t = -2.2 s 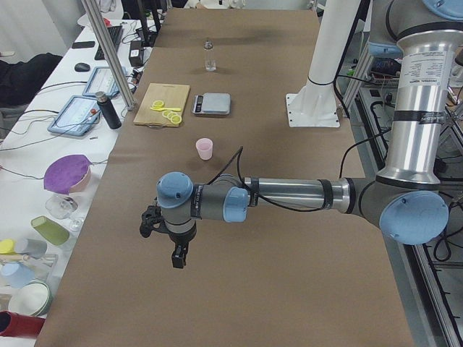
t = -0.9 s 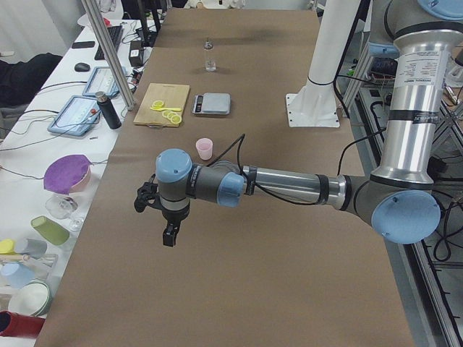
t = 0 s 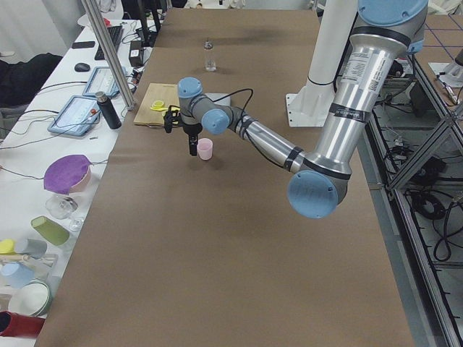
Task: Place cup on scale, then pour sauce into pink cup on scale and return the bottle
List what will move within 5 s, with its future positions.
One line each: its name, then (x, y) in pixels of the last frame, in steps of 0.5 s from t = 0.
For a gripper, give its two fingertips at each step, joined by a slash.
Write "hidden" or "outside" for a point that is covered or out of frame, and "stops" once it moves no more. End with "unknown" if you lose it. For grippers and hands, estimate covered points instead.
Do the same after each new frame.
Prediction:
pink cup: (205, 149) (205, 149) (205, 148) (204, 147) (203, 145) (204, 122) (206, 90) (209, 91) (211, 93) stops
robot's left gripper: (195, 155)/(196, 138) (201, 153)/(202, 138) (203, 156)/(203, 144) (206, 157)/(206, 147) (205, 151)/(205, 150) (201, 121)/(201, 120) (210, 93)/(210, 93) (211, 95)/(211, 95) (215, 97)/(215, 96) (217, 99)/(214, 93) (211, 108)/(206, 96)
robot's right gripper: (222, 4)/outside (222, 4)/outside (222, 4)/outside (222, 4)/outside (222, 4)/outside (222, 4)/outside (221, 4)/outside (221, 4)/outside (221, 4)/outside (218, 2)/outside outside

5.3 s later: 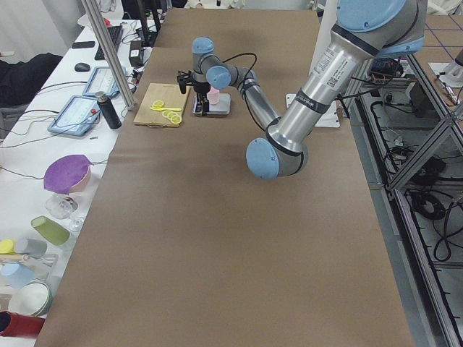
robot's left gripper: (204, 116)/(200, 103) (200, 124)/(197, 111) (198, 132)/(195, 118) (198, 135)/(195, 121) stops
robot's right gripper: (218, 4)/outside (224, 20)/(222, 15) (226, 36)/(224, 30) (222, 51)/(221, 44) (217, 58)/(216, 50) (215, 62)/(215, 54) (212, 63)/(211, 54) (211, 62)/(209, 53) (208, 62)/(207, 53) (206, 63)/(205, 55) (200, 58)/(198, 51)

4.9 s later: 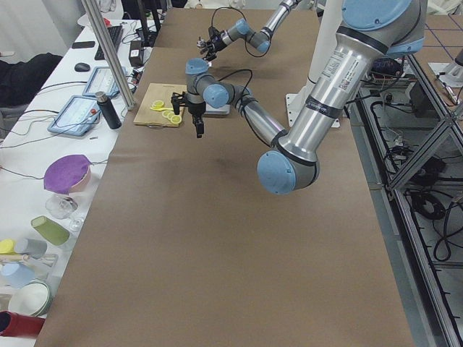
robot's left gripper: (199, 138)/(196, 125) (199, 139)/(195, 126) (197, 142)/(193, 129) (194, 148)/(191, 134) (194, 150)/(191, 137) (195, 152)/(191, 139) (194, 152)/(191, 139) (194, 153)/(191, 139) (194, 152)/(191, 139) (194, 151)/(190, 138) (193, 148)/(189, 134)
robot's right gripper: (201, 60)/(200, 53) (198, 52)/(196, 41) (207, 57)/(204, 46) (206, 57)/(203, 47) (202, 54)/(200, 45) (201, 51)/(200, 43) (202, 51)/(201, 43) (202, 52)/(202, 44) (204, 56)/(203, 47) (201, 60)/(199, 48) (200, 50)/(199, 40)

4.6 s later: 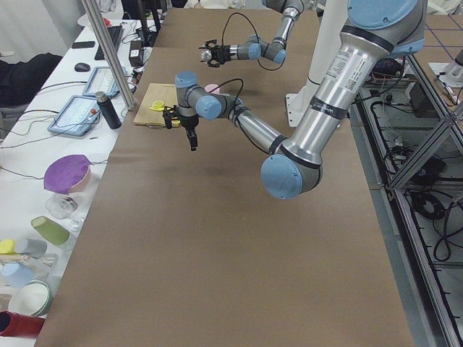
clear glass sauce bottle: (206, 55) (207, 45) (208, 42) (209, 46) (210, 49) stops
robot's left gripper: (194, 151)/(190, 137) (193, 147)/(189, 134) (192, 146)/(189, 132) (192, 146)/(189, 132) (192, 145)/(188, 132) (192, 146)/(188, 132) (192, 147)/(189, 134) (192, 148)/(189, 134) (189, 147)/(186, 134) (167, 156)/(169, 141) (153, 206)/(160, 186)
robot's right gripper: (200, 59)/(199, 48) (201, 49)/(200, 39) (205, 48)/(204, 41) (205, 50)/(205, 44) (207, 54)/(206, 48) (207, 55)/(206, 49) (210, 52)/(209, 45) (221, 46)/(218, 39) (217, 23)/(216, 18) (218, 10)/(216, 3) (223, 6)/(222, 1)

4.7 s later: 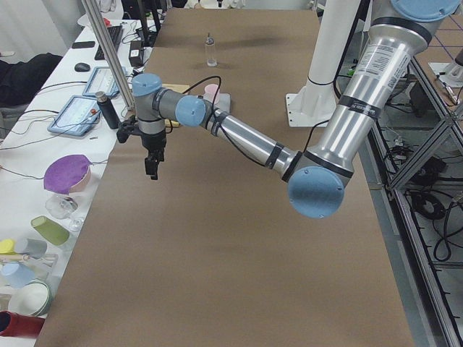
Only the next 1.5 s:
robot's left gripper: (156, 177)/(162, 161) (162, 234)/(168, 210) (175, 253)/(179, 227) (178, 250)/(180, 223)

